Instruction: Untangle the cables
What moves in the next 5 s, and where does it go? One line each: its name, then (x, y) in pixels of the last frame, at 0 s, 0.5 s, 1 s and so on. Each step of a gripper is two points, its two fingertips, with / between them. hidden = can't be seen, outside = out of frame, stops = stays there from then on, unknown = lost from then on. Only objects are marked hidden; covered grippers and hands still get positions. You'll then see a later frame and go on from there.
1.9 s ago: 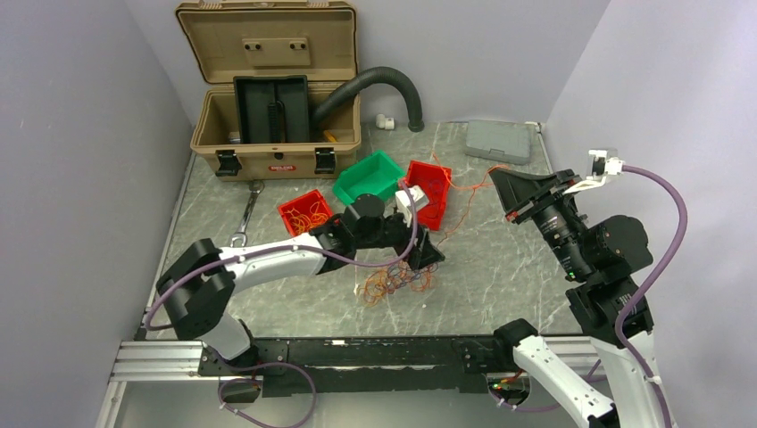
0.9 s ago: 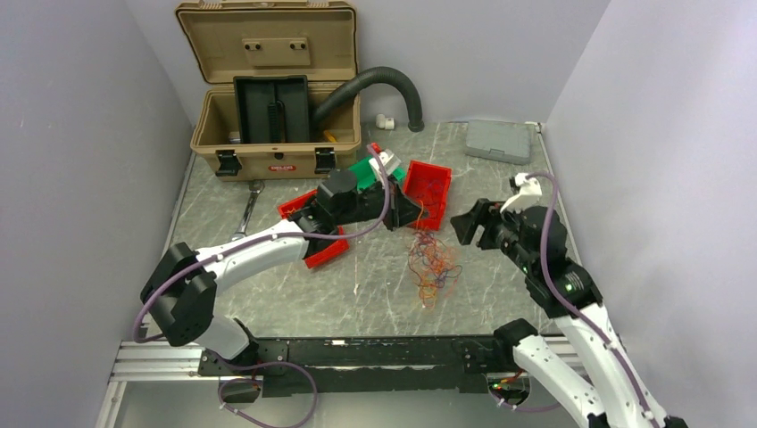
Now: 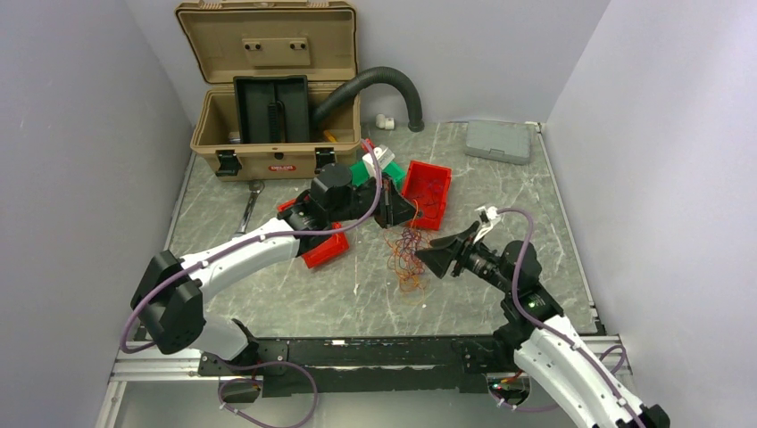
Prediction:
orange cable: (408, 246) (406, 244) (411, 215) (391, 213) (369, 199) (356, 188) (350, 178) (346, 165) (346, 154) (347, 122) (352, 135)
purple cable: (408, 251) (406, 252) (429, 254) (452, 259) (462, 267) stops
yellow cable: (408, 268) (402, 266) (416, 265) (434, 266) (442, 269) stops
orange cable: (408, 262) (403, 261) (419, 262) (438, 264) (447, 267) stops
purple cable: (408, 254) (405, 254) (425, 257) (448, 262) (458, 269) stops
red-orange cable: (408, 260) (403, 259) (421, 261) (442, 264) (453, 269) stops
robot's left gripper: (422, 213)/(422, 213) (425, 213)/(425, 213) (396, 179)/(396, 179) (321, 149)/(321, 149) (303, 142)/(303, 142) (351, 143)/(351, 143) (350, 101)/(350, 101) (351, 104)/(351, 104) (359, 91)/(359, 91) (357, 68)/(357, 68) (356, 70)/(356, 70)
robot's right gripper: (415, 252)/(429, 242) (401, 245)/(413, 239) (431, 252)/(432, 252) (468, 269)/(469, 270) (468, 260)/(487, 272) (456, 236)/(487, 248) (453, 230)/(485, 239) (449, 228)/(481, 236) (444, 224)/(476, 231) (442, 223)/(474, 230) (440, 221)/(472, 225)

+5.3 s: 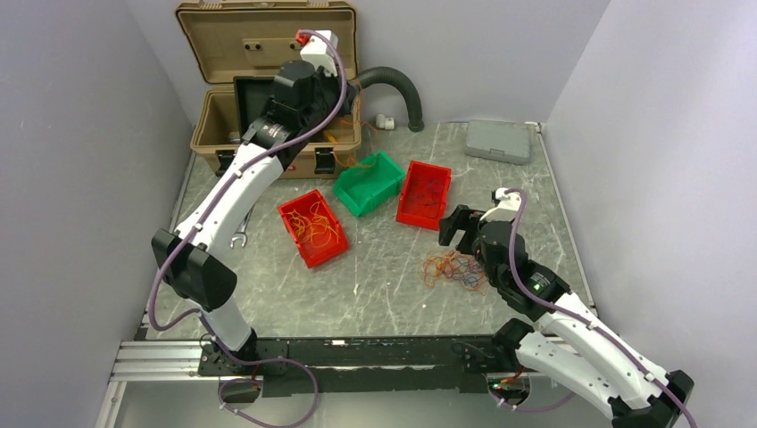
orange cable: (355, 144) (360, 159) (368, 172) (371, 181) stops
purple cable: (462, 272) (462, 272) (462, 272) (462, 272) (462, 272) (462, 272) (462, 272) (443, 277) (423, 282) (418, 281) (418, 277)
yellow cable: (442, 270) (442, 270) (442, 270) (442, 270) (442, 270) (442, 270) (442, 270) (423, 274) (403, 279) stops
orange cable: (448, 268) (448, 268) (448, 268) (448, 268) (448, 268) (448, 268) (448, 268) (429, 274) (409, 280) (405, 276) (406, 274)
purple cable: (459, 273) (459, 273) (459, 273) (459, 273) (459, 273) (459, 273) (459, 273) (439, 278) (417, 283) (412, 282) (411, 280)
red-orange cable: (455, 271) (455, 271) (455, 271) (455, 271) (455, 271) (455, 271) (455, 271) (436, 276) (415, 282) (409, 280) (409, 278)
robot's left gripper: (357, 90)/(357, 90) (359, 116)/(359, 116) (368, 127)/(368, 127) (369, 168)/(369, 168) (376, 172)/(376, 172) (371, 177)/(384, 181) (357, 164)/(380, 174) (338, 221)/(365, 236) (344, 229)/(369, 246) (365, 246)/(386, 262) (381, 262)/(398, 274)
robot's right gripper: (441, 220)/(473, 225) (442, 220)/(474, 224) (445, 220)/(477, 225) (446, 222)/(478, 226) (446, 223)/(478, 228) (446, 224)/(478, 229) (447, 245)/(480, 253) (459, 268)/(462, 270) (400, 269)/(411, 269) (416, 261)/(441, 264) (421, 277)/(441, 279)

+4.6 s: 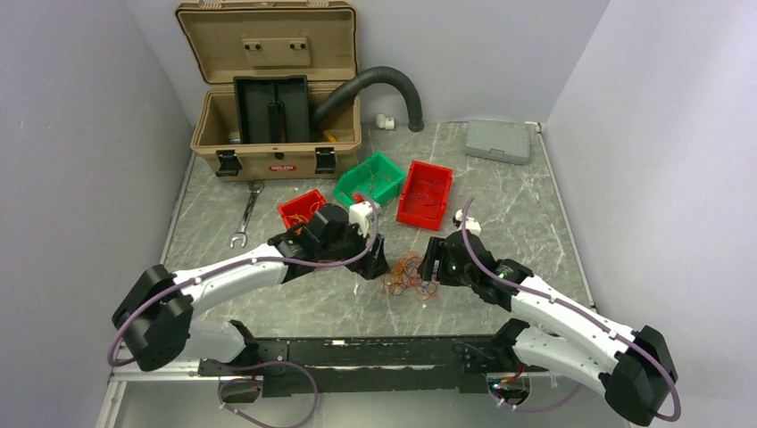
purple cable: (418, 279) (418, 277) (418, 274) (421, 272) (427, 271) (440, 266) (450, 262) (451, 264) (451, 266) (451, 266) (439, 274)
yellow cable: (401, 274) (402, 274) (402, 274) (402, 275) (406, 275) (413, 267) (417, 264) (418, 267) (418, 270) (420, 272) (422, 278)
orange cable: (406, 274) (406, 274) (407, 274) (409, 275) (413, 275) (422, 269) (428, 265) (426, 268) (426, 272) (426, 275) (430, 285)
purple cable: (412, 281) (410, 280) (409, 278) (409, 278) (408, 279) (401, 270) (394, 262) (386, 268) (383, 274) (383, 277) (382, 280)
red-orange cable: (409, 279) (409, 278) (409, 278) (411, 278) (416, 278) (429, 273) (435, 267) (428, 270) (424, 275) (422, 277) (415, 282)
robot's left gripper: (371, 255)/(389, 269) (387, 264)/(404, 274) (390, 258)/(405, 270) (403, 263)/(419, 278) (415, 272)/(415, 272) (372, 243)/(372, 243) (339, 232)/(339, 232) (337, 245)/(337, 245) (339, 257)/(339, 257) (344, 266)/(344, 266) (351, 270)/(351, 270)
robot's right gripper: (419, 269)/(444, 272) (421, 279)/(438, 281) (429, 277)/(430, 277) (433, 271)/(434, 272) (436, 272)/(437, 272) (484, 273)/(485, 273) (508, 258)/(508, 259) (480, 265)/(480, 265) (469, 269)/(470, 269) (470, 269)/(471, 269) (460, 255)/(487, 269)

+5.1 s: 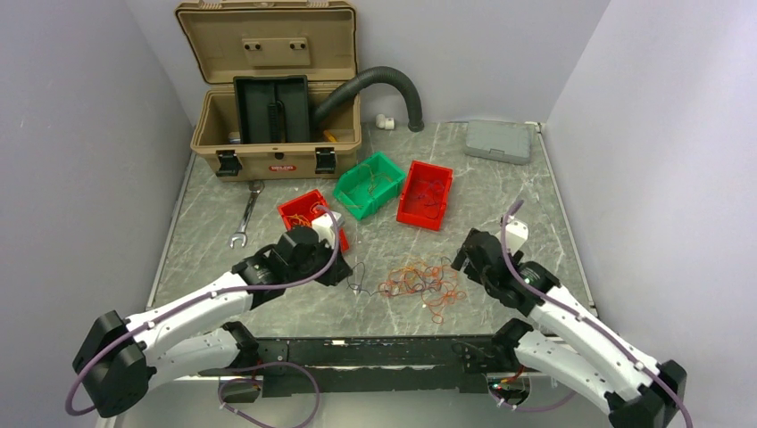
purple cable: (434, 277) (434, 277) (439, 271) (463, 248) (523, 189) (471, 181) (437, 190) (425, 193) stops
yellow cable: (423, 280) (426, 280) (429, 279) (433, 277) (443, 274) (432, 282) (422, 284) stops
orange cable: (432, 288) (434, 288) (436, 288) (436, 288) (428, 288) (418, 294) (409, 293) stops
red-orange cable: (413, 284) (414, 284) (414, 284) (411, 287) (393, 295) (387, 293) (380, 291) stops
robot's left gripper: (352, 271)/(352, 271) (362, 255)/(385, 269) (396, 263)/(416, 276) (390, 276)/(390, 276) (359, 283)/(359, 283) (354, 273)/(354, 273) (351, 264)/(351, 264) (352, 257)/(352, 257) stops
robot's right gripper: (460, 256)/(488, 269) (457, 243)/(480, 254) (464, 253)/(465, 253) (503, 220)/(504, 221) (559, 186)/(560, 187) (497, 171)/(498, 172) (462, 170)/(463, 170) (434, 174)/(439, 174) (419, 188)/(450, 190) (413, 278)/(438, 278) (419, 270)/(438, 270)

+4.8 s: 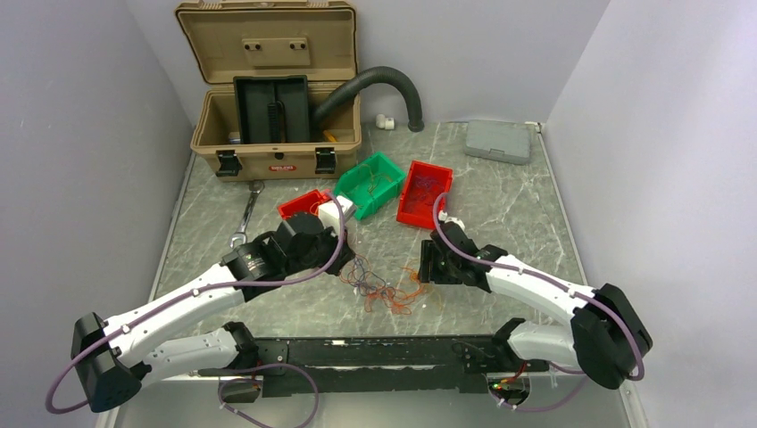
yellow cable: (419, 285) (418, 283) (418, 282) (418, 280) (454, 251) (495, 243) (471, 238) (463, 228) (468, 221) (527, 224) (553, 217)
orange cable: (407, 293) (407, 293) (407, 291) (407, 291) (425, 257) (448, 255) (441, 265) (437, 261) (441, 254) (475, 256) (529, 251)
purple cable: (369, 281) (369, 281) (369, 281) (368, 280) (362, 259) (370, 260) (378, 275) (378, 279) (381, 280) (387, 284) (381, 291)
red-orange cable: (377, 288) (377, 288) (377, 288) (376, 287) (361, 258) (358, 258) (391, 274) (402, 284) (406, 287) (399, 289) (376, 299)
robot's left gripper: (354, 253)/(354, 253) (354, 254)/(354, 254) (355, 255)/(355, 255) (354, 254)/(354, 254) (296, 242)/(296, 242) (269, 241)/(269, 241) (320, 246)/(347, 258) (372, 241)/(395, 261) (429, 246)/(443, 271) (413, 269)/(413, 269) (370, 275)/(371, 275)
robot's right gripper: (419, 276)/(439, 276) (414, 264)/(431, 264) (412, 252)/(436, 253) (422, 263)/(423, 263) (495, 230)/(496, 231) (559, 232)/(559, 233) (488, 222)/(488, 222) (480, 196)/(480, 196) (478, 186)/(478, 186) (562, 184)/(563, 185) (597, 187)/(597, 188)

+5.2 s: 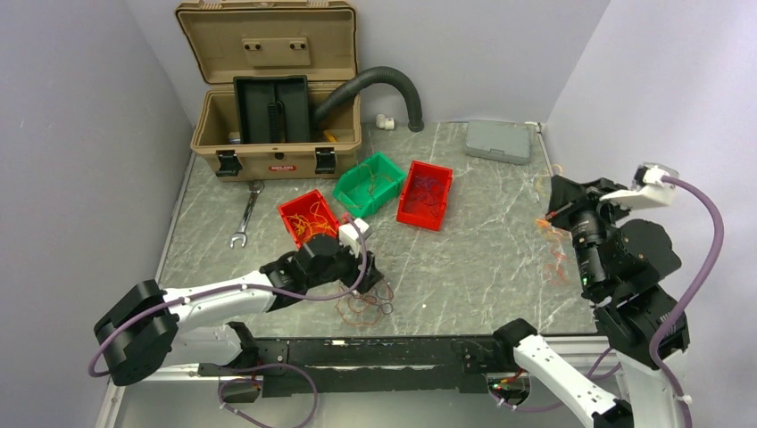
yellow cable: (551, 210) (479, 189) (469, 189) (541, 199) (545, 217) (501, 222) (492, 224) (483, 227) (474, 232) (466, 237) (440, 237)
orange cable: (555, 246) (443, 221) (420, 218) (390, 217) (343, 200) (346, 180) (360, 175) (373, 169) (370, 177) (366, 186) (364, 190)
robot's left gripper: (366, 260)/(383, 275) (400, 221)/(421, 246) (408, 241)/(408, 241) (365, 237)/(365, 237) (331, 216)/(331, 216) (334, 181)/(334, 181) (357, 143)/(357, 143) (369, 144)/(369, 144) (364, 166)/(364, 166) (355, 176)/(367, 179) (346, 165)/(370, 172)
robot's right gripper: (555, 174)/(556, 175) (495, 153)/(495, 153) (514, 153)/(515, 153) (618, 180)/(619, 181) (603, 183)/(604, 184) (520, 192)/(521, 193) (503, 197)/(504, 197) (505, 193)/(506, 194) (498, 195)/(499, 195) (492, 194)/(493, 195) (447, 203)/(447, 203)

